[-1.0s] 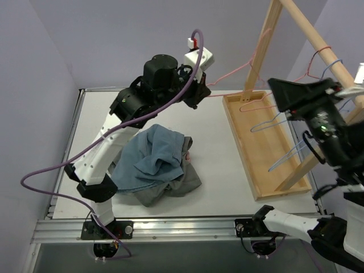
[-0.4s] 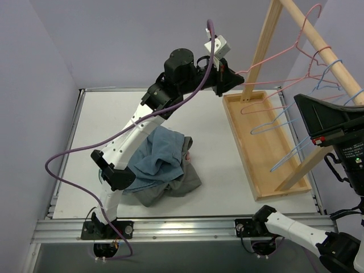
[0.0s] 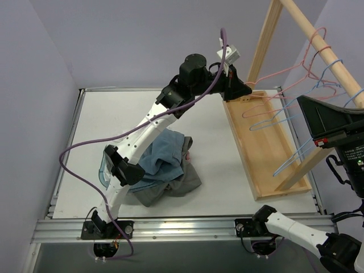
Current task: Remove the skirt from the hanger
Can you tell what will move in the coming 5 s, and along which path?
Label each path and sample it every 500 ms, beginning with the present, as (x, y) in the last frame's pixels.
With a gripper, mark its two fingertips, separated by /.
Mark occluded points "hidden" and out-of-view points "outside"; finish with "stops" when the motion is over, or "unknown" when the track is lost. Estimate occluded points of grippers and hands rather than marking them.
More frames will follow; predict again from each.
grey skirt: (167, 178) (167, 178) (167, 178) (167, 178) (167, 178) (167, 178) (167, 178) (167, 178) (166, 177) (162, 169) (161, 171)
blue denim garment: (149, 159) (149, 159) (149, 159) (149, 159) (149, 159) (149, 159) (149, 159) (149, 159) (149, 159) (141, 159) (142, 163)
robot's left gripper: (251, 90)/(252, 90) (218, 86)/(230, 97) (176, 136)/(187, 145) (185, 157)/(193, 168) (190, 164)/(197, 178) (192, 171)/(192, 171) (189, 165)/(196, 179) (191, 178)/(197, 192) (188, 180)/(188, 180) (159, 145)/(159, 145) (157, 160)/(157, 160)
robot's right gripper: (301, 96)/(301, 96) (297, 96)/(298, 96) (283, 91)/(286, 91) (286, 95)/(289, 95) (294, 99)/(297, 100) (299, 102)/(302, 103) (299, 104)/(301, 105) (297, 106)/(299, 107) (299, 107)/(301, 108) (298, 107)/(300, 108) (289, 108)/(291, 109)

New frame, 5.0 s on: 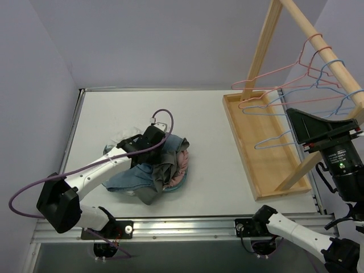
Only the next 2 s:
grey skirt: (160, 171) (164, 172) (170, 173) (173, 174) (173, 174)
robot's left gripper: (156, 159)/(156, 159) (160, 160)/(161, 160) (144, 157)/(162, 157) (140, 143)/(159, 145) (163, 138)/(179, 142)
robot's right gripper: (290, 108)/(292, 109) (278, 110)/(282, 110) (232, 106)/(251, 109) (227, 108)/(248, 112) (231, 118)/(253, 124)

